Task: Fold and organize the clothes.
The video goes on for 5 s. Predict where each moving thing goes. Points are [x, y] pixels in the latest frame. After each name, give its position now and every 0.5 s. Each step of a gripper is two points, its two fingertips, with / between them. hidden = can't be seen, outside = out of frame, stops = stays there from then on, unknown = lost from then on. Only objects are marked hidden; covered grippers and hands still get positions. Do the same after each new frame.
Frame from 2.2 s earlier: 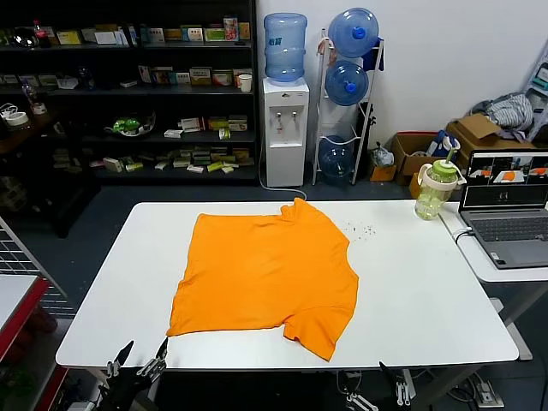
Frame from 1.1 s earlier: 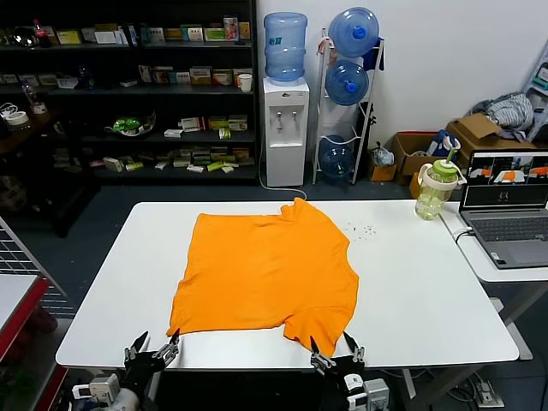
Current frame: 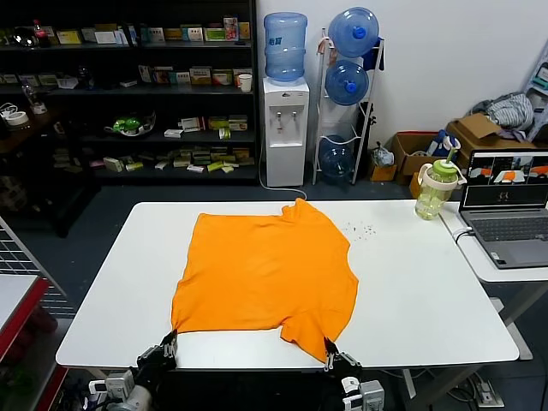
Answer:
orange T-shirt: [270, 275] [277, 289] [283, 289] [282, 280] [281, 273] [281, 273] [281, 273] [281, 273] [281, 273] [282, 276] [285, 284]
robot's left gripper: [173, 328]/[175, 328] [175, 339]/[177, 339] [180, 333]/[182, 333] [185, 292]/[187, 292] [188, 282]/[191, 282] [172, 299]/[194, 297] [172, 310]/[202, 307] [173, 302]/[203, 300] [184, 305]/[198, 304] [189, 304]/[191, 304] [181, 316]/[183, 316]
robot's right gripper: [330, 339]/[328, 340] [357, 354]/[354, 354] [364, 334]/[361, 334] [350, 287]/[347, 288] [340, 274]/[333, 274] [372, 288]/[346, 290] [387, 304]/[356, 305] [380, 308]/[352, 309] [371, 310]/[359, 311] [373, 307]/[371, 307] [390, 316]/[388, 316]

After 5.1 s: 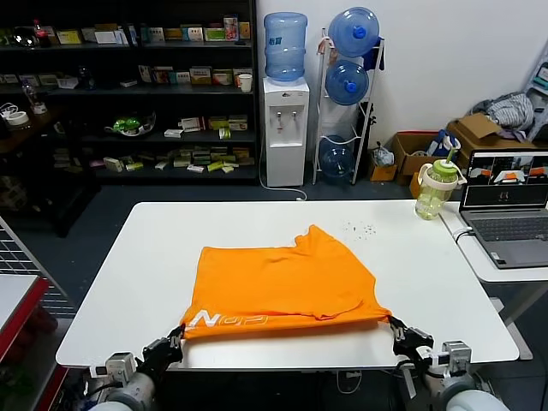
orange T-shirt: [285, 286] [289, 297] [294, 307] [294, 307] [294, 307] [294, 307] [294, 307] [293, 307] [293, 307] [294, 309] [296, 315]
robot's left gripper: [182, 323]/[184, 322] [177, 335]/[191, 333] [170, 300]/[201, 296] [185, 261]/[213, 257] [190, 258]/[216, 254] [191, 259]/[217, 256] [201, 261]/[215, 260] [209, 260]/[211, 260] [204, 251]/[206, 251] [207, 265]/[209, 265] [206, 281]/[208, 281]
robot's right gripper: [394, 321]/[391, 321] [413, 335]/[399, 335] [405, 289]/[374, 290] [361, 241]/[333, 241] [346, 239]/[320, 239] [343, 243]/[321, 244] [334, 246]/[326, 246] [329, 240]/[326, 240] [336, 239]/[334, 239] [355, 258]/[353, 258] [367, 278]/[364, 279]

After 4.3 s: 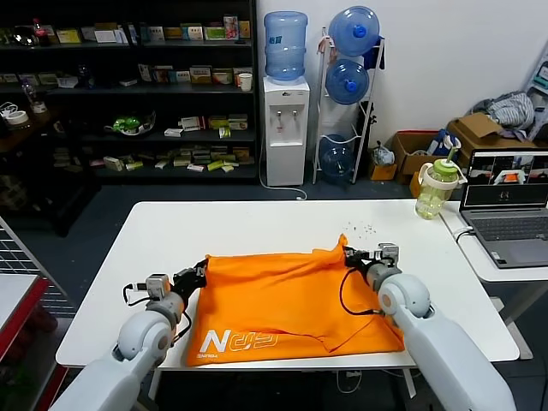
orange T-shirt: [293, 307] [295, 313] [297, 319] [299, 325] [299, 325] [299, 325] [299, 325] [297, 322] [251, 318] [186, 313] [210, 313]
robot's left gripper: [205, 257]/[207, 257] [208, 276]/[209, 276] [203, 291]/[204, 291] [190, 310]/[204, 310] [185, 319]/[216, 318] [188, 320]/[219, 318] [198, 319]/[215, 318] [205, 310]/[207, 310] [163, 303]/[165, 302] [95, 285]/[98, 285] [172, 290]/[174, 289]
robot's right gripper: [347, 250]/[344, 250] [364, 271]/[361, 272] [369, 287]/[367, 287] [382, 293]/[364, 295] [397, 301]/[365, 304] [398, 304]/[366, 306] [399, 304]/[367, 306] [396, 303]/[364, 304] [390, 287]/[358, 288] [391, 281]/[359, 282] [399, 291]/[366, 291]

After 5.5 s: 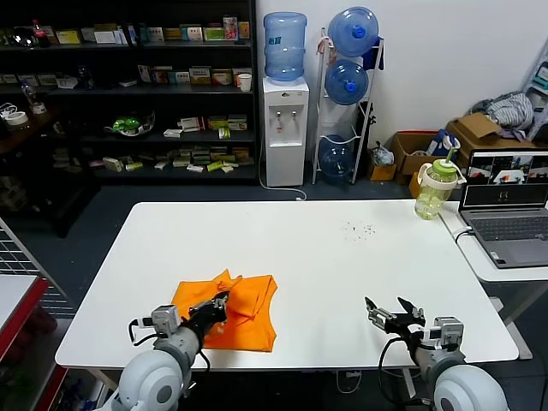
orange T-shirt: [220, 314] [222, 315] [222, 315] [222, 315] [222, 315] [222, 315] [218, 314] [193, 307] [141, 294] [138, 290] [173, 286]
robot's left gripper: [223, 290]/[225, 289] [234, 291]/[243, 290] [188, 295]/[216, 293] [155, 299]/[183, 299] [159, 306]/[185, 307] [171, 310]/[181, 310] [179, 305]/[180, 305] [157, 284]/[159, 284] [107, 266]/[109, 266] [77, 265]/[79, 265] [182, 267]/[184, 267]
robot's right gripper: [400, 300]/[367, 300] [398, 301]/[365, 301] [393, 299]/[361, 299] [394, 300]/[362, 299] [395, 300]/[363, 300] [395, 300]/[363, 299] [395, 301]/[363, 300] [394, 289]/[362, 289] [400, 276]/[367, 277] [400, 275]/[367, 277] [409, 284]/[375, 284]

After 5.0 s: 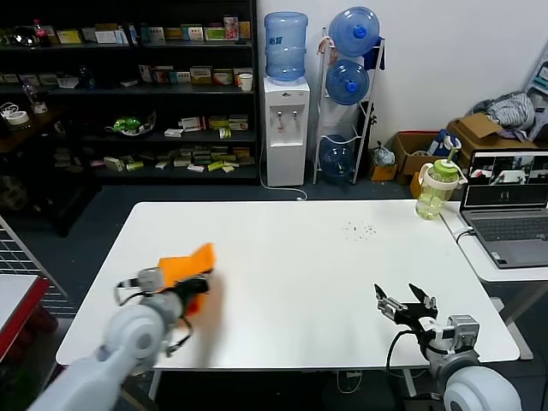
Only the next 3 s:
orange T-shirt: [176, 286] [247, 295] [264, 291] [271, 293] [277, 295] stops
robot's left gripper: [193, 268]/[195, 268] [287, 279]/[289, 279] [306, 271]/[308, 271] [303, 268]/[315, 266] [209, 270]/[235, 265] [144, 277]/[175, 276] [128, 285]/[162, 285]
robot's right gripper: [411, 285]/[376, 285] [417, 294]/[381, 292] [416, 294]/[381, 293] [415, 287]/[381, 286] [433, 273]/[399, 273] [456, 276]/[419, 277] [459, 282]/[421, 283]

